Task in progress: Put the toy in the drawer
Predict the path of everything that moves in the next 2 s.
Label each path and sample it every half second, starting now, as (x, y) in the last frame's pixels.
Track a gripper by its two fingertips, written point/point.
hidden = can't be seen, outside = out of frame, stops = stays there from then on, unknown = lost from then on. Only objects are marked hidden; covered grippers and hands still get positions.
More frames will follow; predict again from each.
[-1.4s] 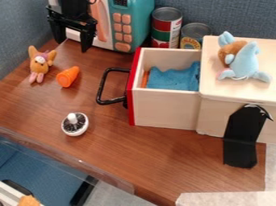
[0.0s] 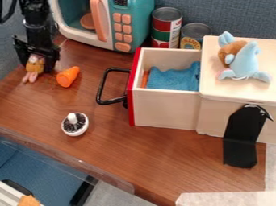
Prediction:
orange plush bunny: (35, 66) (41, 62) (79, 17) (119, 39) (160, 60)
black robot gripper: (25, 66)/(48, 72) (33, 62)/(52, 67) (71, 17)/(91, 22) (110, 39)/(132, 45) (149, 60)/(173, 69)

